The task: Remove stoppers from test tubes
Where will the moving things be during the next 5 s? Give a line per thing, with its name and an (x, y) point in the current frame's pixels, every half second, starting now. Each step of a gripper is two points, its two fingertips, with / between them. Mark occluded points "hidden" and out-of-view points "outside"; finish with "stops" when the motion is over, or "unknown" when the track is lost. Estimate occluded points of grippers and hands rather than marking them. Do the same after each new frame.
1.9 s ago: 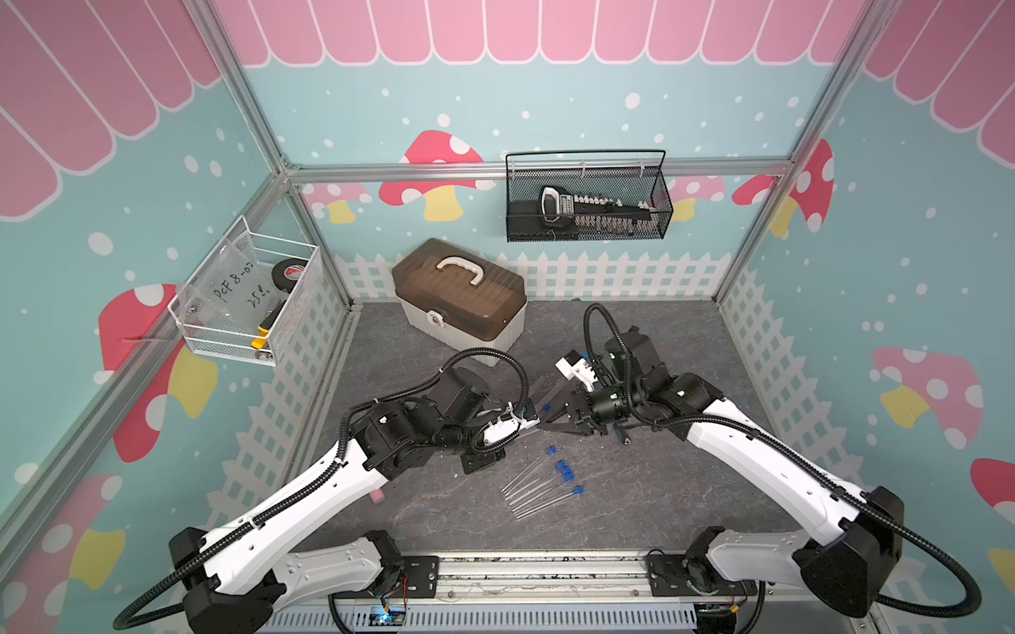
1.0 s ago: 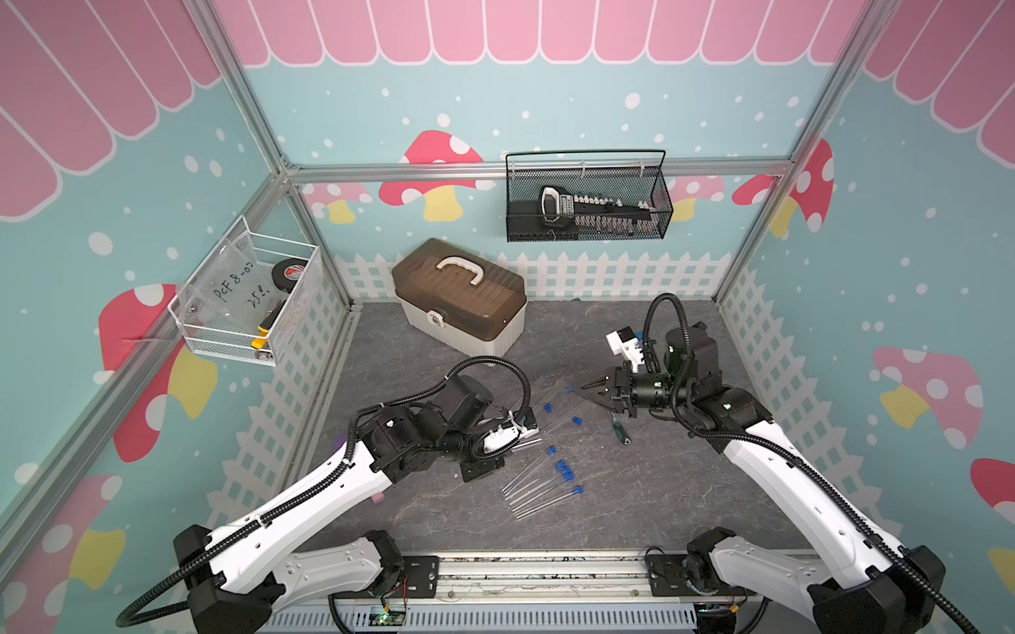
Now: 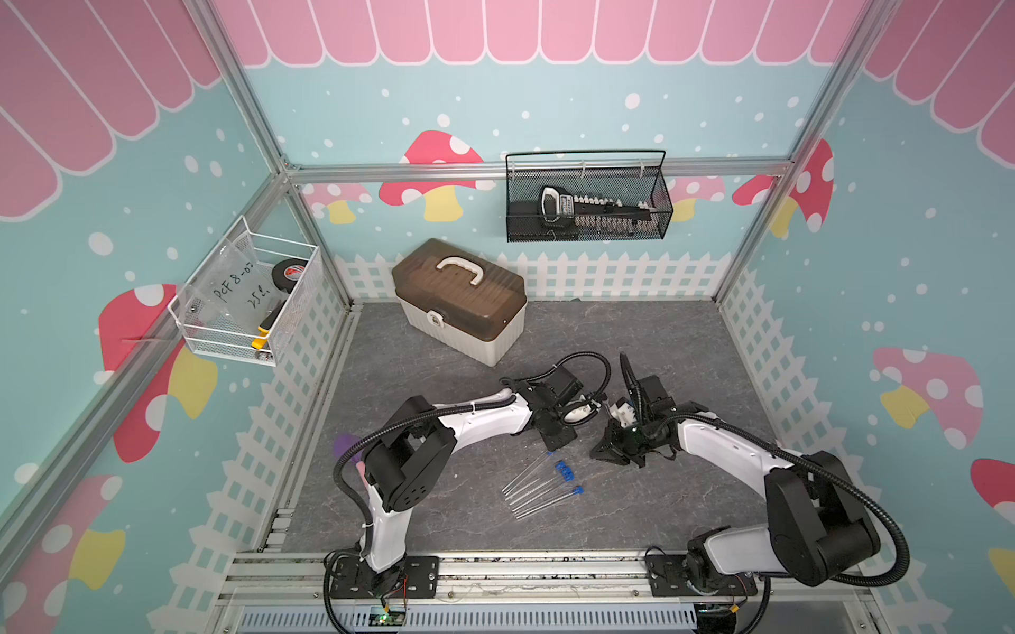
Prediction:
clear test tube: (525, 471) (525, 471) (525, 471) (525, 471) (525, 471) (525, 471) hidden hidden (539, 422) stops
blue stopper: (552, 450) (552, 450) (552, 450) (552, 450) (552, 450) (553, 446) (557, 430) hidden (561, 416) stops
robot's left gripper: (566, 433)/(566, 434) (567, 434)/(571, 441) (564, 411)/(574, 428) (505, 458)/(520, 473) (505, 467)/(520, 479) (510, 469)/(523, 478) (521, 469)/(523, 471) (518, 451)/(520, 453) (521, 438)/(522, 441) stops
robot's right gripper: (592, 454)/(595, 456) (588, 448)/(590, 450) (581, 434)/(591, 441) (592, 437)/(603, 443) (595, 446)/(606, 452) (596, 449)/(607, 455) (596, 448)/(607, 455) (594, 443)/(606, 449) (573, 411)/(586, 420) (558, 412)/(568, 421) (558, 413)/(561, 416)

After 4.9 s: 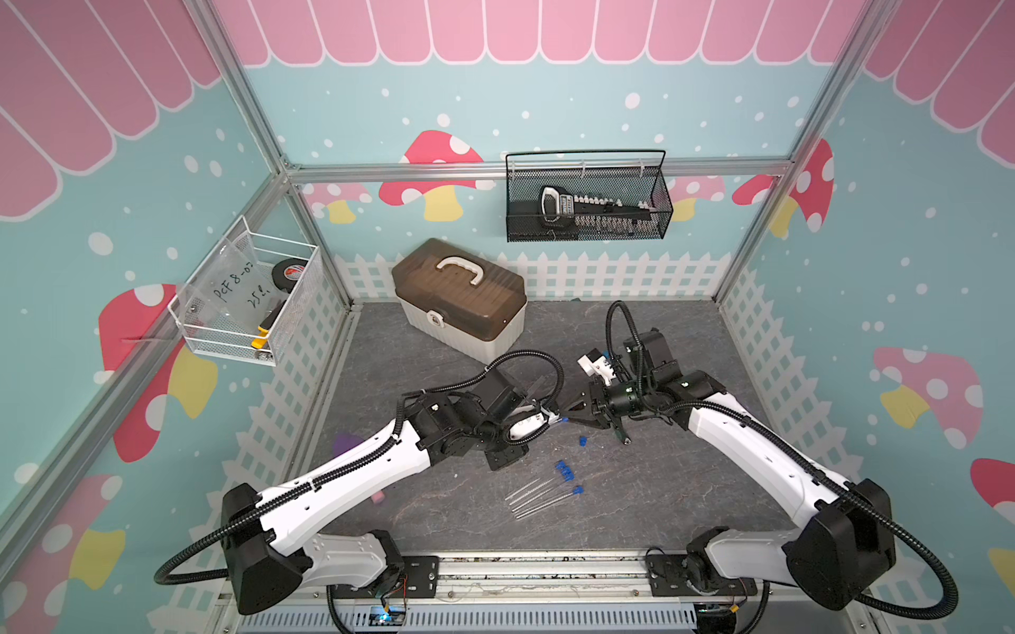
clear test tube: (541, 425) (543, 426) (543, 427) (539, 429) (540, 425) (539, 425) (538, 425) (540, 430) (546, 432) (533, 436) (515, 441)
robot's left gripper: (522, 438)/(523, 441) (521, 440)/(522, 443) (519, 442)/(520, 445) (518, 440)/(519, 443) (520, 436)/(521, 439) (520, 437)/(521, 439) (520, 437)/(521, 439) (520, 440)/(521, 442) (528, 440)/(529, 443) (532, 433)/(532, 435) (497, 448)/(505, 470)
robot's right gripper: (557, 412)/(563, 417) (558, 415)/(560, 417) (576, 402)/(576, 403) (572, 404)/(578, 416) (557, 415)/(561, 424) (556, 417)/(558, 420) (556, 416)/(558, 420) (560, 420)/(561, 423) (574, 424)/(575, 426) (580, 412)/(581, 414) (593, 402)/(594, 404)

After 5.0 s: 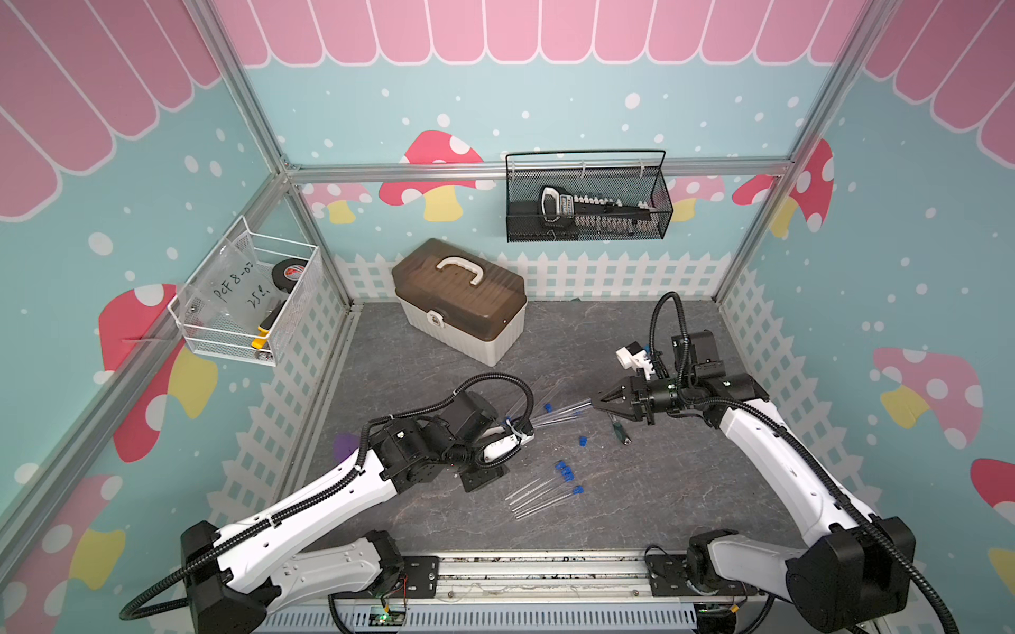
clear test tube: (515, 441) (541, 423) (542, 417) (542, 419) (542, 420) (542, 420) (539, 424) (531, 434) hidden hidden hidden
robot's left gripper: (496, 446)/(505, 470) (508, 425)/(521, 454) (523, 427)/(527, 436) (523, 431)/(525, 435) (522, 433)/(524, 437) (521, 434)/(523, 438) (526, 433)/(527, 437) (496, 443)/(497, 447) (514, 450)/(515, 453) (555, 448)/(557, 452) (554, 444)/(558, 451)
robot's right gripper: (592, 402)/(593, 404) (568, 414)/(569, 416) (564, 410)/(565, 412) (561, 407)/(565, 415) (561, 408)/(565, 415) (561, 411)/(562, 413) (569, 413)/(570, 415) (578, 426)/(579, 428) (595, 457)/(597, 458) (597, 468)/(599, 470) (591, 460)/(594, 462)

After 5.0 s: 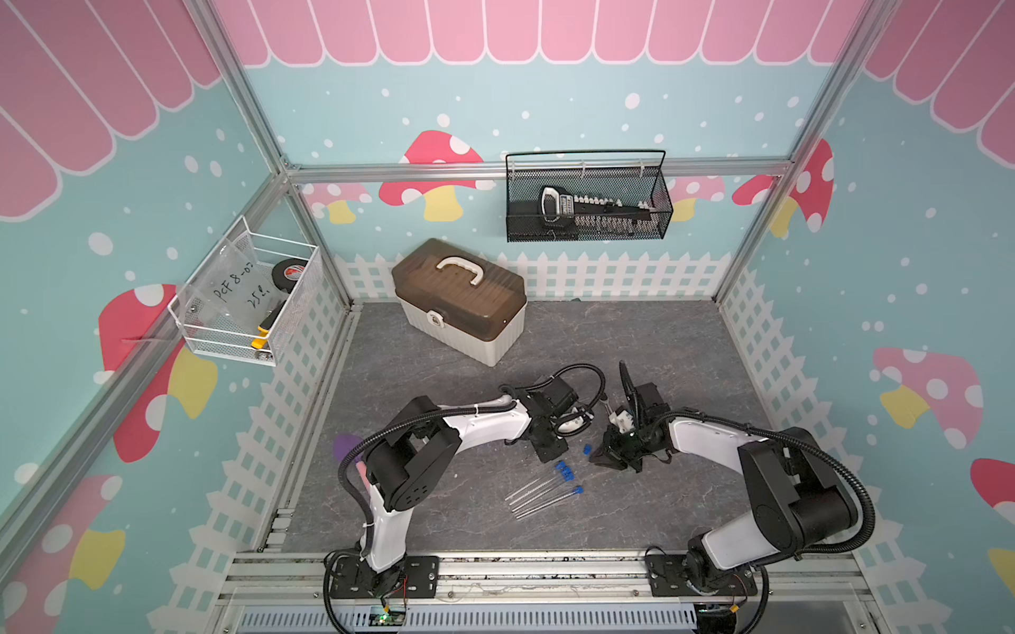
clear test tube: (531, 483) (531, 483) (531, 483) (531, 483) (530, 480) (530, 473) hidden hidden (547, 431) stops
blue stopper: (560, 464) (560, 464) (560, 464) (560, 464) (560, 463) (558, 455) hidden hidden (568, 425) stops
robot's left gripper: (554, 444)/(558, 451) (554, 436)/(561, 448) (529, 437)/(542, 455) (514, 461)/(531, 474) (519, 469)/(535, 482) (525, 470)/(533, 477) (529, 473)/(531, 475) (529, 451)/(530, 454) (533, 445)/(534, 448) stops
robot's right gripper: (591, 460)/(594, 462) (588, 453)/(591, 455) (580, 438)/(591, 447) (590, 446)/(603, 454) (592, 452)/(605, 461) (592, 453)/(605, 462) (592, 454)/(605, 463) (579, 425)/(596, 437) (566, 415)/(578, 427) (563, 418)/(567, 424) (563, 421)/(565, 424)

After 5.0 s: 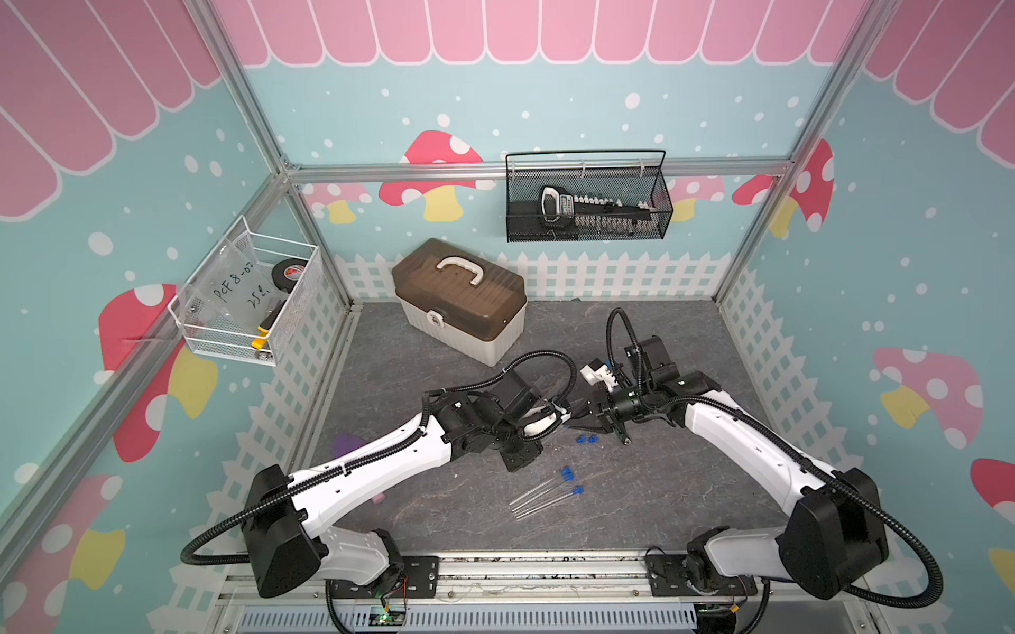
robot's left gripper: (536, 443)/(538, 448) (539, 444)/(541, 447) (534, 448)/(536, 452) (534, 449)/(535, 453) (533, 450)/(535, 454) (541, 447)/(543, 451) (545, 441)/(547, 445) (509, 448)/(511, 452) (522, 453)/(524, 456) (544, 451)/(546, 455) (544, 443)/(551, 456)
robot's right gripper: (564, 422)/(566, 424) (563, 420)/(564, 422) (562, 420)/(567, 427) (558, 424)/(564, 432) (559, 428)/(560, 430) (570, 426)/(571, 428) (574, 418)/(575, 420) (593, 433)/(594, 434) (596, 461)/(598, 463) (588, 458)/(590, 459) (584, 448)/(593, 456)

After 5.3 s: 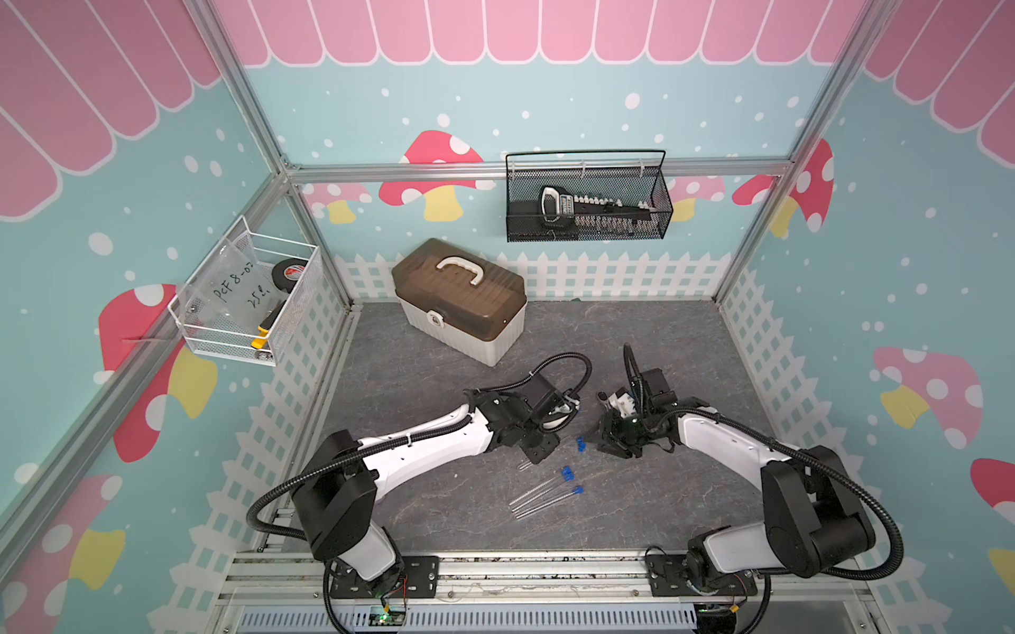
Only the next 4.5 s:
clear test tube: (541, 456) hidden hidden hidden (527, 472) stops
clear test tube: (536, 490) (536, 490) (536, 488) (536, 487) hidden (564, 441) (563, 439) (561, 435) (558, 428) (549, 430)
blue stopper: (566, 471) (566, 471) hidden hidden hidden (577, 445) (575, 444) (574, 442) (575, 435) (562, 441)
robot's left gripper: (543, 434)/(553, 447) (542, 470)/(552, 482) (541, 473)/(549, 482) (542, 477)/(544, 479) (548, 454)/(549, 457) (552, 459)/(553, 462) (552, 454)/(553, 457) (551, 454)/(552, 457) (550, 450)/(552, 453) (533, 457)/(534, 460)
robot's right gripper: (584, 439)/(596, 448) (589, 448)/(601, 456) (591, 453)/(603, 462) (591, 452)/(603, 461) (586, 443)/(598, 453) (574, 435)/(585, 446) (570, 436)/(574, 441) (569, 438)/(571, 440) (572, 432)/(573, 435) (582, 411)/(582, 411)

